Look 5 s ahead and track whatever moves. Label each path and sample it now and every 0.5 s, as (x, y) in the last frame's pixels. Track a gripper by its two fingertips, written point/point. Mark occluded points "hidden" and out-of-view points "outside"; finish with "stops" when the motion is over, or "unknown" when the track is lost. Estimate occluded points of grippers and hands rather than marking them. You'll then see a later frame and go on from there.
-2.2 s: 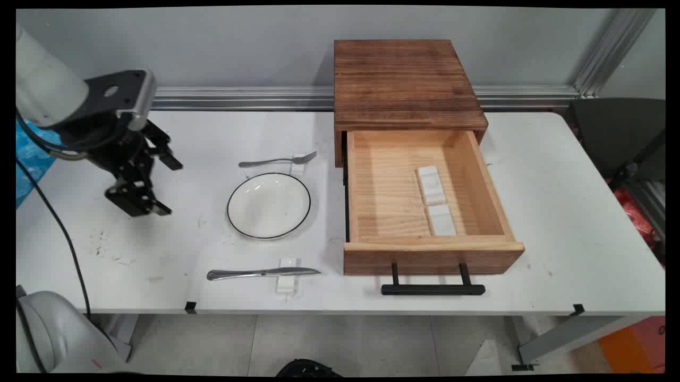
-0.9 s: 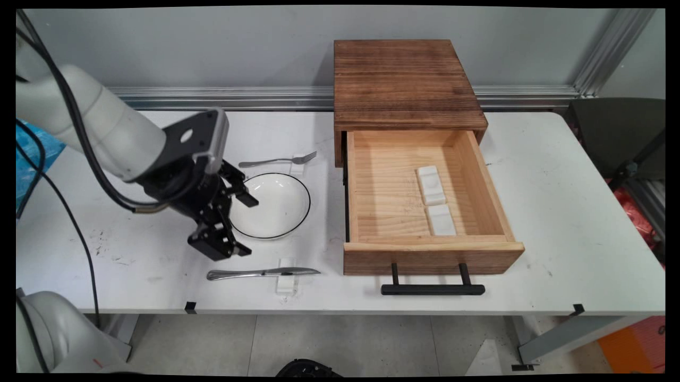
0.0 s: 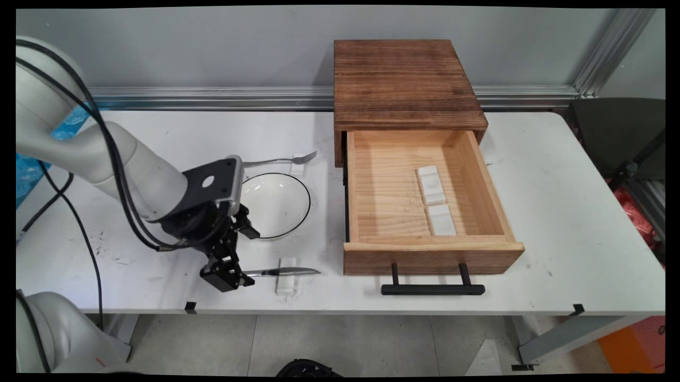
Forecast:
black robot gripper: (254, 283)/(259, 236) (257, 286)/(262, 240) (261, 287)/(265, 243) (264, 289)/(269, 244) (265, 291)/(271, 245) (252, 292)/(258, 246) (253, 289)/(260, 243) (257, 288)/(263, 243) (259, 289)/(265, 244) (261, 285)/(265, 253) (264, 276)/(266, 270)

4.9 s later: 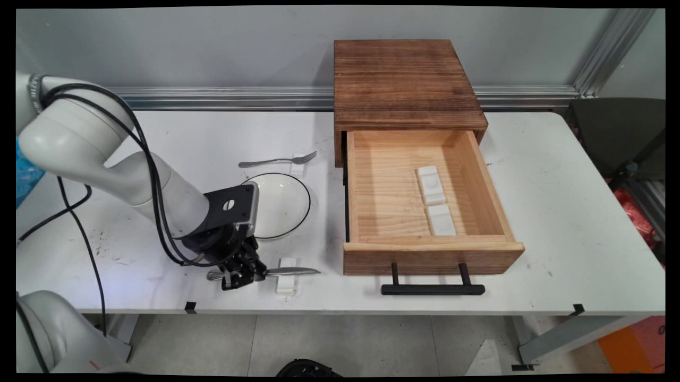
silver table knife: (263, 273) (263, 273) (258, 254) (252, 235) (245, 215) (274, 184) (329, 166) (391, 150) (432, 149) (441, 170) (436, 185)
black robot gripper: (263, 276)/(266, 270) (265, 276)/(267, 270) (258, 258)/(261, 252) (252, 239)/(254, 232) (245, 220)/(248, 213) (272, 190)/(274, 183) (325, 172)/(326, 166) (385, 158)/(384, 152) (425, 157)/(423, 151) (435, 176)/(433, 170) (431, 191)/(429, 184)

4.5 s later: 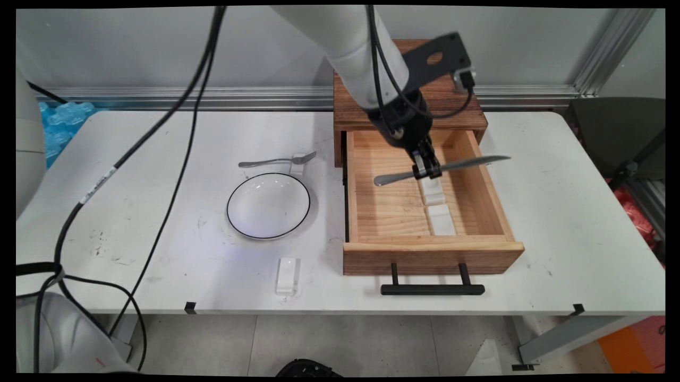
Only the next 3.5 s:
silver table knife: (441, 169) (436, 184) (431, 198) (426, 213) (423, 218) (423, 221) stops
black robot gripper: (436, 175)/(433, 169) (431, 190)/(429, 183) (426, 204)/(425, 198) (422, 218)/(421, 212) (420, 223)/(419, 217) (421, 226)/(420, 219) (422, 229)/(421, 221) (424, 233)/(421, 216)

